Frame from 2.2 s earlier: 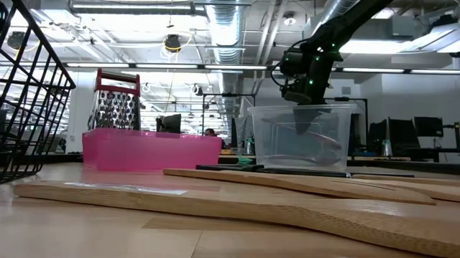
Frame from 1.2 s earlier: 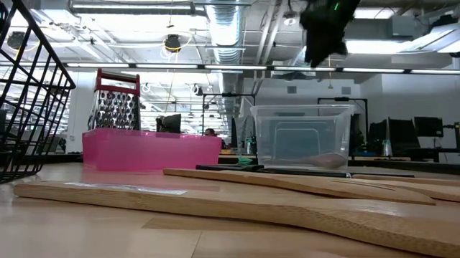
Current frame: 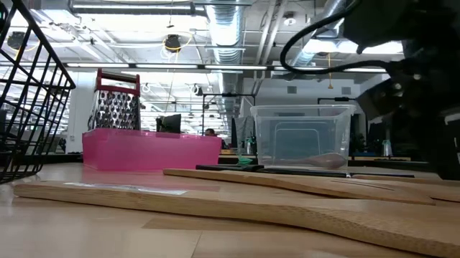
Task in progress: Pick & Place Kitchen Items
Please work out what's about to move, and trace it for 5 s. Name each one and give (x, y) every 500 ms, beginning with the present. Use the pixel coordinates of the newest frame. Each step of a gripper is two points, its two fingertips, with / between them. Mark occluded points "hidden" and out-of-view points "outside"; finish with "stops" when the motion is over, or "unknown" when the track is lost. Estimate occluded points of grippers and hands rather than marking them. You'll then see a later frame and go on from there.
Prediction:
slotted wooden spatula: (425, 181) (414, 139) (402, 97) (373, 36) hidden hidden hidden (236, 9) (240, 9) (247, 10) (251, 9)
slim black utensil: (287, 171) (281, 171) (274, 171) stops
robot's right gripper: outside/(452, 192) outside (433, 137)/(423, 139) outside outside outside outside outside outside outside outside

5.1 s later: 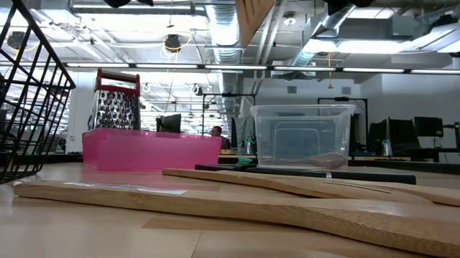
slotted wooden spatula: (252, 9) (221, 12) (190, 16) (156, 78) (146, 113) (151, 136) (152, 148) stops
thick black-handled utensil: (363, 177) (363, 177) (363, 177) (363, 177) (363, 177) (363, 177) (363, 177) (363, 177) (363, 177) (362, 177) (346, 141)
slim black utensil: (272, 171) (272, 171) (272, 171) (272, 171) (272, 171) (272, 171) (272, 171) (272, 171) (272, 171) (264, 172) (256, 173)
slotted wooden spoon: (313, 186) (313, 186) (313, 186) (313, 186) (313, 186) (313, 186) (313, 186) (313, 186) (313, 186) (305, 187) (294, 189)
robot's left gripper: outside outside outside (186, 33)/(187, 33) (193, 78)/(193, 78) (193, 87)/(197, 88) (192, 80)/(203, 79) outside outside outside outside
robot's right gripper: outside outside outside outside outside outside (301, 4)/(299, 12) (330, 96)/(330, 99) (357, 150)/(350, 150) (370, 194)/(362, 187) (354, 168)/(353, 167)

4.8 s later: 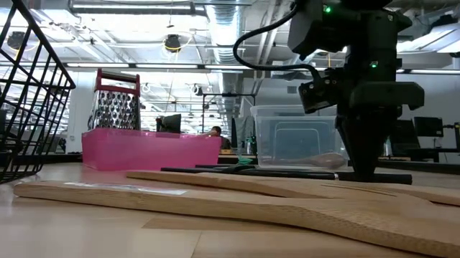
thick black-handled utensil: (361, 177) (325, 88) hidden hidden hidden hidden hidden hidden hidden hidden hidden
robot's right gripper: (362, 185)/(360, 183) (321, 85)/(320, 90) outside outside outside outside outside outside outside outside outside

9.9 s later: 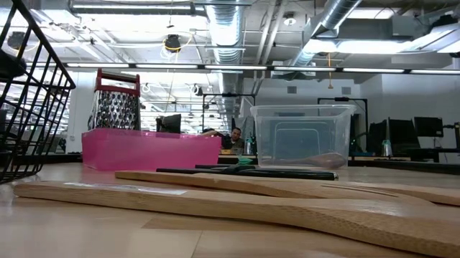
slim black utensil: (255, 173) (255, 173) (255, 173) (255, 173) (255, 173) (255, 173) (254, 173) (257, 151) (262, 118) hidden hidden
robot's right gripper: outside outside outside outside (307, 41)/(300, 59) (322, 128)/(305, 133) (316, 190)/(302, 181) (316, 190)/(313, 188) (303, 29)/(301, 38) outside outside

